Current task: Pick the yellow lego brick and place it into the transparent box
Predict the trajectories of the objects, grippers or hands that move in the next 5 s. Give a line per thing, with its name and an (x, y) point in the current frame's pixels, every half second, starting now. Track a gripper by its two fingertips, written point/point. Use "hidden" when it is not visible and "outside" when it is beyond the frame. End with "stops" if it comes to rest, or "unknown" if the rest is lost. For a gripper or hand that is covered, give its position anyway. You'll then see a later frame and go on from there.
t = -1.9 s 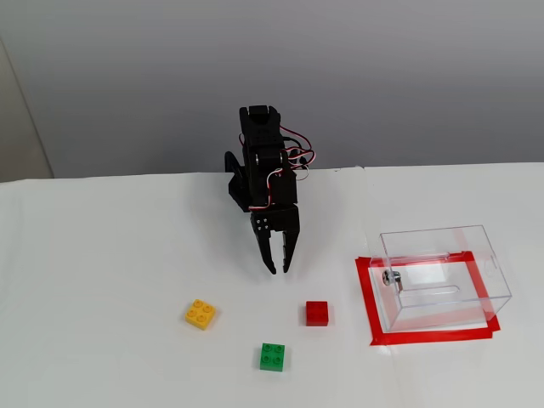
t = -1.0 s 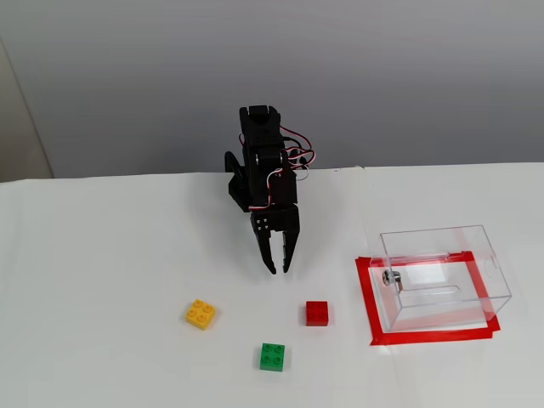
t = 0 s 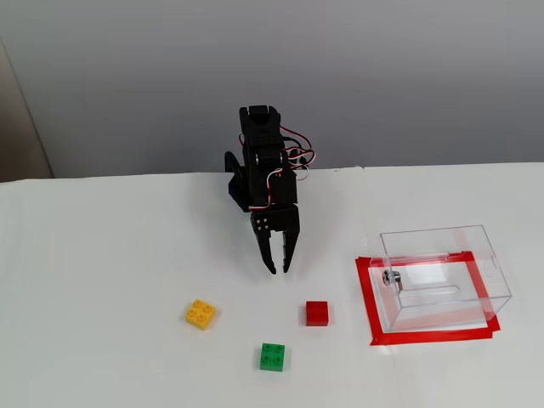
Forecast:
black robot gripper: (275, 273)/(285, 272) (275, 273)/(285, 272) (273, 270)/(284, 270) (269, 264)/(281, 264) (266, 258)/(278, 258) (241, 254)/(261, 259) (203, 250)/(235, 264) (170, 249)/(212, 271) (163, 263)/(206, 286) (165, 280)/(208, 302) (170, 294)/(213, 312)

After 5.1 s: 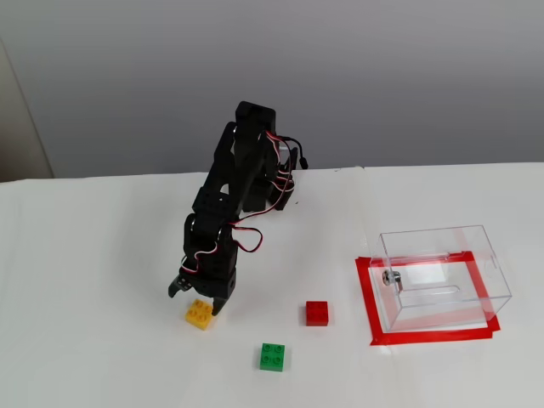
yellow lego brick: (200, 314) (200, 314) (200, 314) (203, 316) (204, 317) (204, 317) (210, 315) (233, 308) (273, 290) (337, 273) (393, 247)
black robot gripper: (171, 297)/(214, 314) (173, 303)/(215, 320) (174, 303)/(215, 320) (190, 310)/(215, 320) (191, 311)/(216, 320) (192, 311)/(217, 320) (197, 311)/(224, 318) (219, 305)/(249, 308) (257, 289)/(289, 287) (321, 276)/(349, 265) (380, 254)/(400, 236)

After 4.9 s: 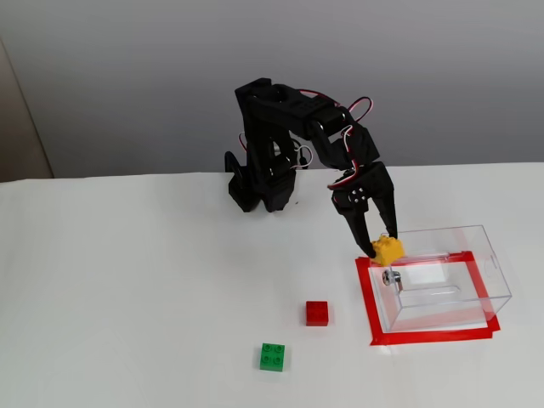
yellow lego brick: (387, 250) (418, 235) (439, 237) (460, 240) (460, 240) (448, 255) (428, 277) (426, 273) stops
black robot gripper: (373, 257)/(394, 240) (406, 243)/(422, 223) (428, 246)/(442, 225) (450, 249)/(462, 227) (450, 249)/(462, 227) (446, 254)/(462, 228) (441, 260)/(462, 230) (445, 257)/(460, 233) (430, 254)/(439, 242) (374, 254)/(380, 253) (316, 259)/(322, 259)

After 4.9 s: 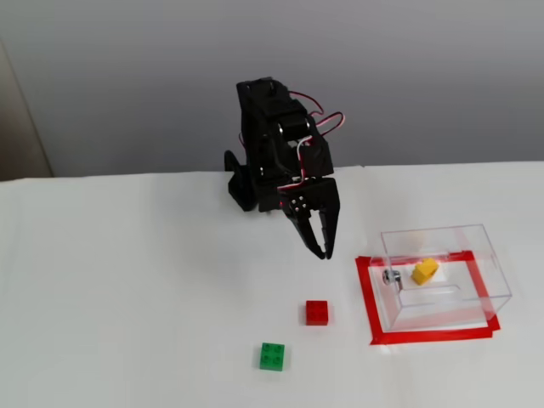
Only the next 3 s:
black robot gripper: (323, 258)/(329, 258) (290, 262)/(296, 263) (276, 263)/(281, 264) (279, 267)/(285, 268) stops

